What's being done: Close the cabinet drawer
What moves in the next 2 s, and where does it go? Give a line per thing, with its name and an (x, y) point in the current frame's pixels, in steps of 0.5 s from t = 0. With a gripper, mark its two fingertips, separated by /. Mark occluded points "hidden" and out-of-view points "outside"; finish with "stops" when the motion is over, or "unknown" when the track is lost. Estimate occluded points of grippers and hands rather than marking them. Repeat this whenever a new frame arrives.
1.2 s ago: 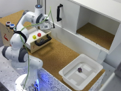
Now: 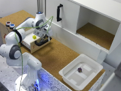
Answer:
wooden drawer with black handle: (37, 40) (37, 40) (37, 40) (34, 38) (29, 35)
yellow cube: (34, 37) (34, 37) (34, 37) (32, 35) hidden
gripper: (49, 38)/(44, 36) (50, 41)/(47, 39) (48, 40)/(48, 40) (44, 38)/(44, 38) (38, 34)/(38, 34)

